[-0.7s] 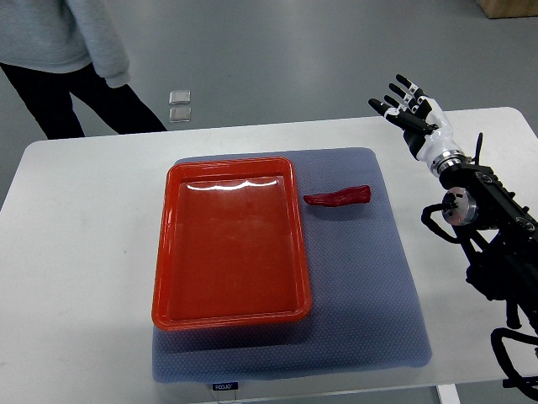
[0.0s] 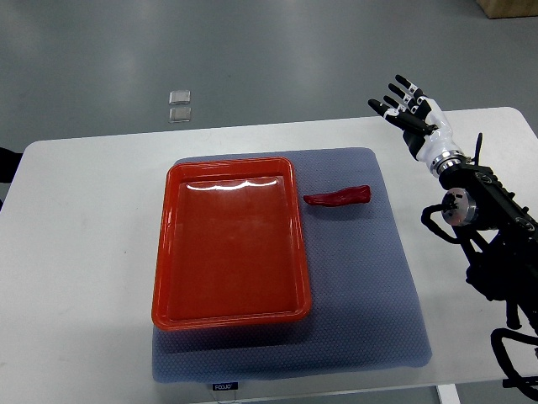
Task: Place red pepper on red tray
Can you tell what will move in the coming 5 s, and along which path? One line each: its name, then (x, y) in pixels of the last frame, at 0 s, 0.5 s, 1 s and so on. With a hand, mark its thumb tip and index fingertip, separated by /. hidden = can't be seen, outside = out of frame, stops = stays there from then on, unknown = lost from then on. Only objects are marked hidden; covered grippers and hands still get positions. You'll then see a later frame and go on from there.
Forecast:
red pepper: (338, 197) (338, 197) (338, 197) (338, 197) (338, 197) (338, 197) (338, 196) (339, 190) (288, 201) (223, 217) (220, 226)
white and black robot hand: (369, 102)/(398, 77) (365, 106)/(392, 76) (361, 109)/(387, 76) (328, 144)/(339, 92) (327, 203)/(306, 152) (342, 213)/(314, 171) (348, 207)/(326, 180) (349, 200)/(333, 181) (300, 209)/(283, 192) (238, 223)/(219, 207) (256, 202)/(243, 170)

